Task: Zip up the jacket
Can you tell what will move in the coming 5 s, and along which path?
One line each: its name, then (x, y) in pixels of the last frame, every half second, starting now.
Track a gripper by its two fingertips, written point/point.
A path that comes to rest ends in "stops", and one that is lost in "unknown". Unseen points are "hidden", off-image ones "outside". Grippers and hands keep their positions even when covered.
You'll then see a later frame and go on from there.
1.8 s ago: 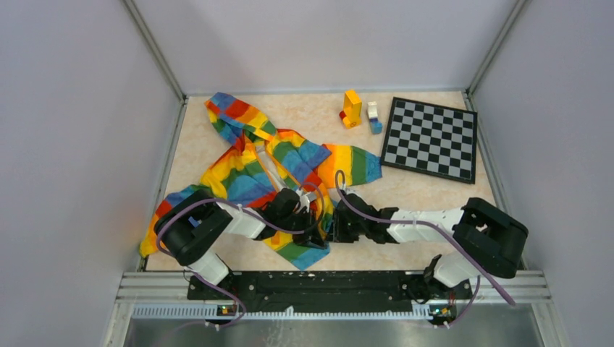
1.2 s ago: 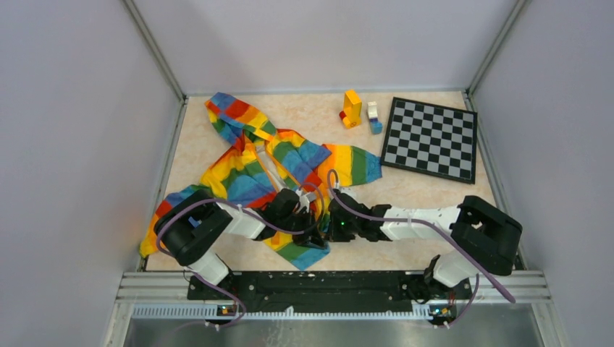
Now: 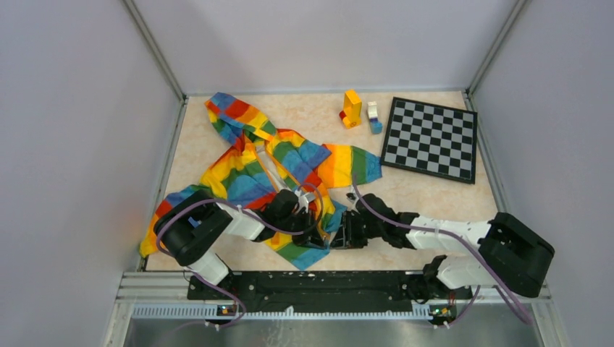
robot's left gripper: (326, 247)/(326, 247) (326, 247)/(326, 247) (326, 247)/(326, 247) (326, 245)/(326, 245) (324, 245)/(325, 244) (312, 243)/(320, 242) (310, 235)/(320, 236) (314, 234)/(320, 234) (317, 245)/(325, 245) (318, 242)/(326, 241) (299, 242)/(311, 240)
robot's right gripper: (330, 246)/(334, 247) (325, 254)/(328, 254) (323, 252)/(325, 252) (323, 250)/(326, 250) (325, 250)/(325, 250) (322, 250)/(322, 250) (328, 246)/(334, 246) (345, 232)/(348, 231) (340, 233)/(346, 233) (333, 230)/(338, 230) (325, 228)/(325, 228)

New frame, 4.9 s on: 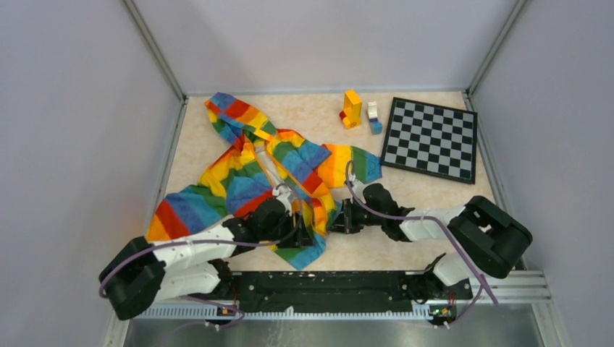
robot's left gripper: (302, 243)/(314, 243) (308, 237)/(317, 234) (309, 240)/(317, 238) (314, 246)/(316, 245) (322, 251)/(322, 251) (320, 250)/(320, 250) (321, 252)/(321, 252) (325, 254)/(325, 254) (323, 255)/(323, 255) (325, 257)/(325, 257) (326, 260)/(326, 260)
robot's right gripper: (328, 229)/(328, 229) (324, 229)/(324, 229) (323, 226)/(323, 226) (322, 225)/(322, 225) (319, 226)/(319, 226) (316, 232)/(316, 232) (314, 236)/(314, 236) (312, 236)/(312, 236) (311, 237)/(311, 237) (317, 236)/(317, 236) (324, 237)/(325, 237)

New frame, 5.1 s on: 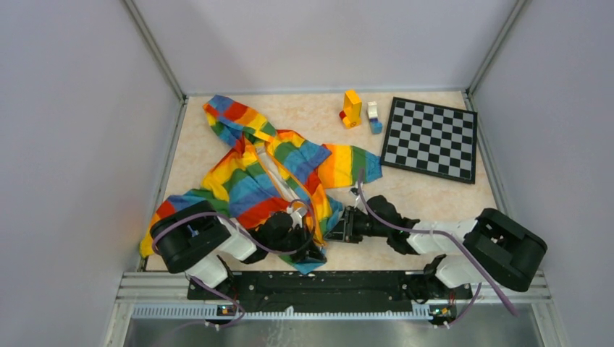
robot's left gripper: (327, 259)/(327, 259) (329, 260)/(329, 260) (329, 260)/(329, 260) (331, 260)/(331, 260) (331, 260)/(331, 260) (331, 260)/(331, 260) (323, 262)/(329, 258) (314, 257)/(321, 255) (325, 235)/(328, 234) (328, 236)/(332, 236) (318, 242)/(324, 242)
robot's right gripper: (324, 237)/(325, 237) (330, 235)/(336, 235) (341, 249)/(345, 250) (332, 252)/(334, 252) (328, 249)/(328, 249) stops

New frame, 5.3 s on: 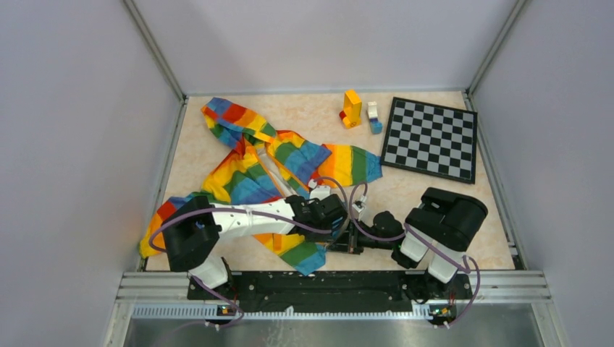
robot's left gripper: (321, 239)/(328, 239) (324, 240)/(329, 240) (324, 242)/(328, 243) (325, 244)/(326, 244) (326, 245)/(326, 245) (327, 246)/(327, 246) (322, 247)/(326, 247) (314, 252)/(324, 252) (314, 259)/(322, 258) (314, 258)/(322, 257) (315, 250)/(323, 247)

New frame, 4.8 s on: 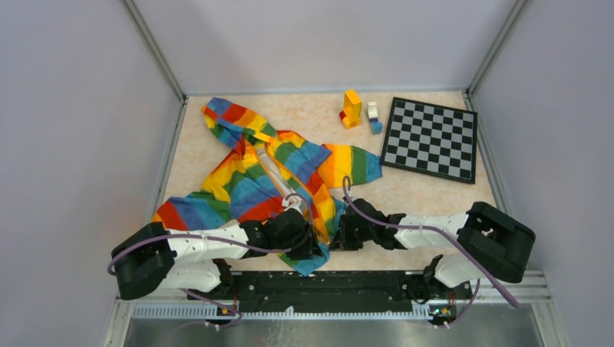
robot's left gripper: (314, 255)/(322, 254) (317, 249)/(324, 246) (319, 248)/(321, 248) (320, 246)/(320, 246) (323, 246)/(323, 246) stops
robot's right gripper: (330, 248)/(330, 248) (330, 247)/(330, 247) (326, 246)/(326, 246) (314, 240)/(314, 240) (319, 232)/(322, 232) (335, 253)/(341, 255) (333, 248)/(337, 249) (327, 243)/(332, 245) (328, 242)/(330, 242) (328, 247)/(328, 247) (328, 248)/(328, 248)

